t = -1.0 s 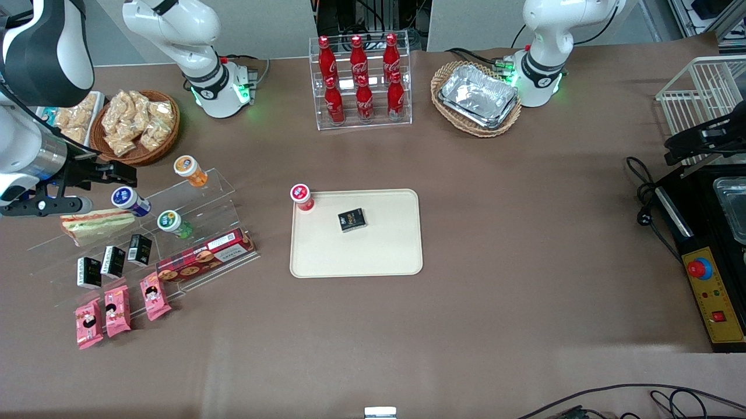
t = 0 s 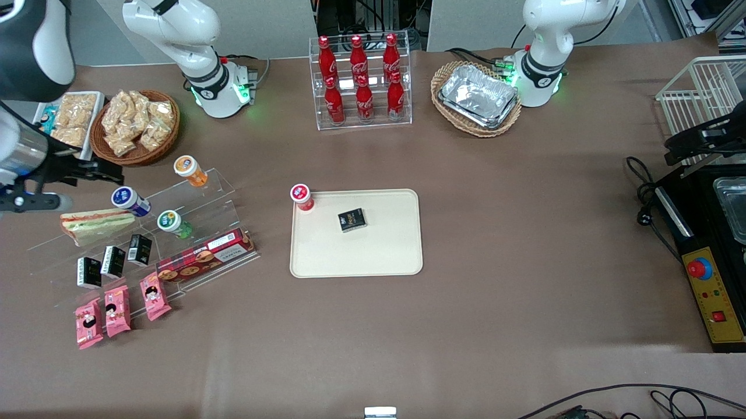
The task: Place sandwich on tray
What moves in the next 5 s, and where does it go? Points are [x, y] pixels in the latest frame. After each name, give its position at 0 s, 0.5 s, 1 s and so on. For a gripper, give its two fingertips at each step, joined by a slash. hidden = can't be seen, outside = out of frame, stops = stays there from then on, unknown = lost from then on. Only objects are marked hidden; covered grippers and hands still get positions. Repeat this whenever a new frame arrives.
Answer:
wrapped triangular sandwich: [96, 225] [96, 225] [96, 225] [96, 225] [96, 225] [96, 225] [96, 225] [96, 225] [96, 225] [88, 223] [61, 216]
black robot gripper: [124, 180]/[122, 171] [92, 191]/[96, 184] [69, 209]/[86, 200] [56, 225]/[76, 215] [61, 236]/[79, 226] [71, 245]/[88, 233] [73, 248]/[91, 237] [77, 247]/[93, 237] [77, 241]/[91, 232] [68, 238]/[84, 230] [40, 230]/[55, 223]

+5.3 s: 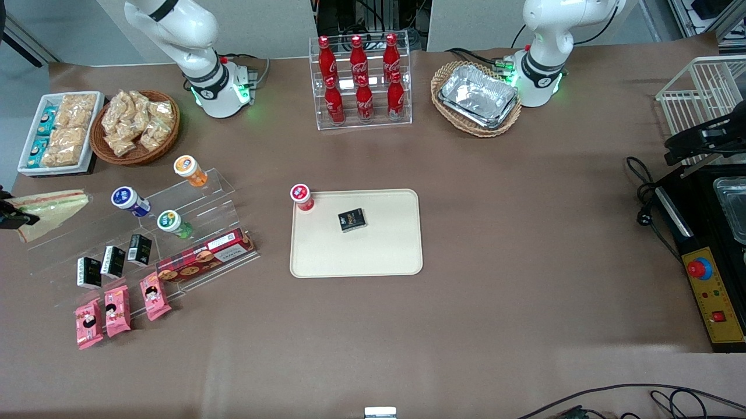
wrapped triangular sandwich: [45, 212] [105, 220] [198, 233] [280, 243] [327, 247] [342, 252] stops
black robot gripper: [23, 226]/[40, 219] [84, 237]/[98, 229] [178, 250]/[191, 242] [261, 260]/[272, 252] [311, 264]/[320, 257] [328, 268]/[336, 260] [329, 271]/[337, 263] [305, 273]/[313, 266] [273, 275]/[280, 268] [199, 252]/[205, 245] [137, 228]/[141, 220]

